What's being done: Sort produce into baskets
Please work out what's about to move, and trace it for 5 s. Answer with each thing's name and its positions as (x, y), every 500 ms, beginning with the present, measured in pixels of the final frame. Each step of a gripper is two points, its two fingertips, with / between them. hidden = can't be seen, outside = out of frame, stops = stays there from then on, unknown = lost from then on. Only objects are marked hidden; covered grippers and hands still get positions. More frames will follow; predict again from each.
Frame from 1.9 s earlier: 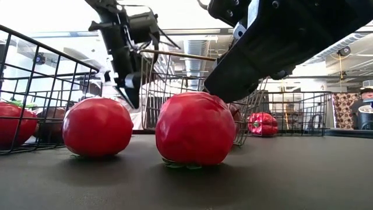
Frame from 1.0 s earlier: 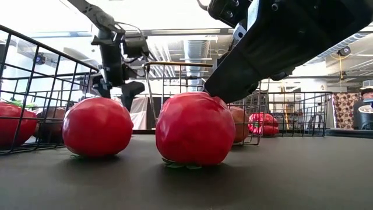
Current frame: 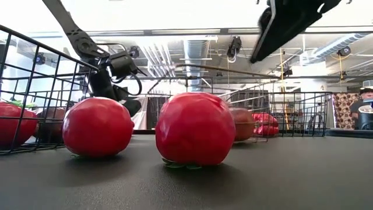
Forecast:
bronze wire basket: (212, 105) (207, 105) (202, 106) (197, 106) (191, 106) (178, 108) stops
reddish-brown fruit: (237, 124) (232, 124) (228, 124) (207, 123) (164, 121) hidden hidden hidden hidden hidden hidden
red bell pepper: hidden hidden hidden (147, 41) (157, 20) (171, 16) (177, 8) hidden hidden hidden hidden
red tomato: (195, 130) (195, 130) (195, 130) (195, 130) (195, 130) (195, 130) (193, 130) (182, 132) (179, 133) (180, 132) (188, 133)
left gripper: (114, 130)/(128, 126) (121, 101)/(135, 96) (129, 72)/(143, 66) (137, 49)/(150, 39) (146, 36)/(158, 16) (153, 30)/(171, 10) (154, 35)/(171, 20) (144, 104)/(168, 95) (143, 129)/(169, 123) (144, 130)/(168, 124) (140, 142)/(165, 134)
right gripper: (251, 62)/(254, 63) (244, 68)/(251, 70) (238, 74)/(247, 77) (237, 81)/(246, 85) (245, 88)/(249, 96) (244, 67)/(258, 67) (278, 59)/(303, 57) (280, 55)/(305, 52) (267, 57)/(291, 50) (229, 80)/(251, 87) (214, 102)/(232, 114)

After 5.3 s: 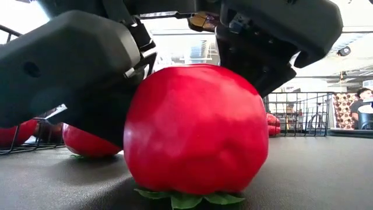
red bell pepper: hidden (203, 77) (270, 22) (286, 50) (280, 113) (284, 125) stops
left gripper: (137, 153)/(163, 143) (134, 83)/(145, 64) outside outside outside outside (80, 29)/(96, 23) (89, 36)/(103, 37) (59, 60)/(78, 60) (37, 76)/(55, 78) (16, 91)/(32, 98)
right gripper: (219, 111)/(233, 117) (207, 73)/(221, 80) (267, 15)/(272, 22) (284, 44)/(287, 51) (276, 111)/(292, 110) (280, 118)/(296, 117) (252, 73)/(265, 75) (223, 69)/(232, 78) (212, 72)/(219, 80) (204, 66)/(210, 74) (200, 63)/(206, 71)

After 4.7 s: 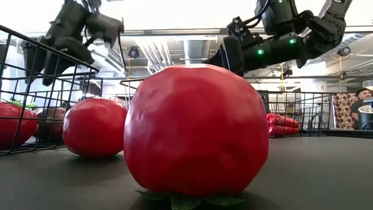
red bell pepper: hidden hidden hidden hidden hidden hidden hidden (96, 73) (149, 28) (191, 20) hidden
red tomato: (9, 124) (6, 124) (2, 124) stops
left gripper: (29, 82)/(46, 85) (7, 98)/(22, 107) (2, 98)/(19, 109) (10, 105)/(23, 114) (17, 112)/(28, 119) (39, 101)/(50, 107) (63, 85)/(76, 91) (88, 69)/(101, 74) (141, 21)/(156, 15) (175, 12)/(194, 1) (192, 84)/(212, 82)
right gripper: (201, 63)/(206, 71) (199, 63)/(205, 71) (202, 64)/(207, 72) (203, 65)/(208, 73) (205, 66)/(210, 73) (205, 66)/(210, 73) (205, 66)/(210, 73) (205, 66)/(210, 73) (206, 66)/(211, 73) (236, 56)/(239, 61) (263, 55)/(266, 59)

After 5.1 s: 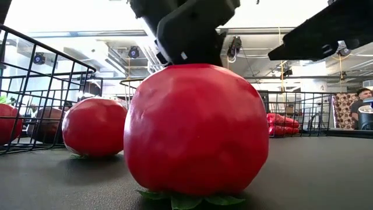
left gripper: (195, 102)/(214, 102) (205, 97)/(227, 98) (215, 92)/(239, 94) (224, 88)/(252, 90) (191, 98)/(210, 98) (157, 108)/(169, 105) (165, 114)/(179, 112) (172, 120)/(188, 120) (174, 124)/(192, 124) (173, 126)/(191, 126) (172, 128)/(189, 128)
right gripper: (268, 55)/(270, 59) (258, 63)/(262, 68) (249, 71)/(253, 77) (239, 79)/(245, 86) (230, 80)/(237, 87) (220, 82)/(228, 89) (228, 94)/(237, 102) (236, 106)/(246, 114) (235, 107)/(245, 116) (228, 102)/(239, 111) (221, 96)/(232, 105)

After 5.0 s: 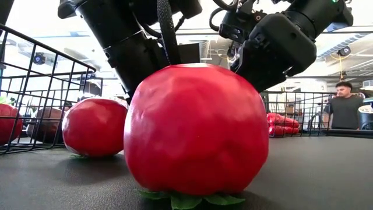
red bell pepper: hidden hidden hidden (283, 85) (280, 105) (263, 110) hidden hidden hidden hidden hidden
left gripper: (172, 128)/(189, 128) (174, 107)/(188, 107) (176, 87)/(187, 87) (177, 70)/(185, 70) (176, 71)/(184, 70) (167, 67)/(176, 65) (148, 46)/(153, 45) (113, 68)/(121, 69) (79, 90)/(89, 92) (52, 107)/(64, 110) (55, 101)/(69, 107)
right gripper: (221, 96)/(232, 105) (241, 91)/(252, 94) (260, 85)/(273, 83) (276, 85)/(289, 78) (274, 104)/(290, 98) (266, 100)/(286, 101) (259, 68)/(270, 73) (263, 67)/(270, 75) (266, 66)/(270, 77) (270, 66)/(271, 79) (271, 69)/(273, 81)

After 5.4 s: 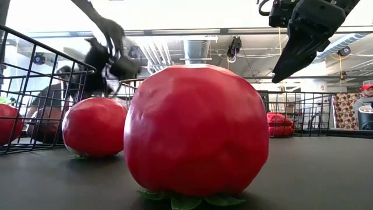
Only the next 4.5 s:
red tomato: (97, 127) (97, 127) (97, 127) (97, 127) (97, 127) (98, 127) (100, 127) (107, 127) (130, 127) (129, 128)
red tomato: (1, 124) hidden hidden hidden (2, 21) (6, 29) (12, 43) (16, 54) hidden hidden
black wire basket: (36, 96) (26, 86) (17, 76) (15, 70) (23, 70) (33, 71) (44, 74) (48, 79) (30, 90) (28, 90)
left gripper: (57, 96)/(73, 105) outside outside outside outside outside outside (0, 47)/(10, 28) outside outside
right gripper: (273, 72)/(274, 83) (269, 68)/(271, 81) (265, 64)/(267, 78) (263, 62)/(265, 77) (263, 63)/(266, 77) stops

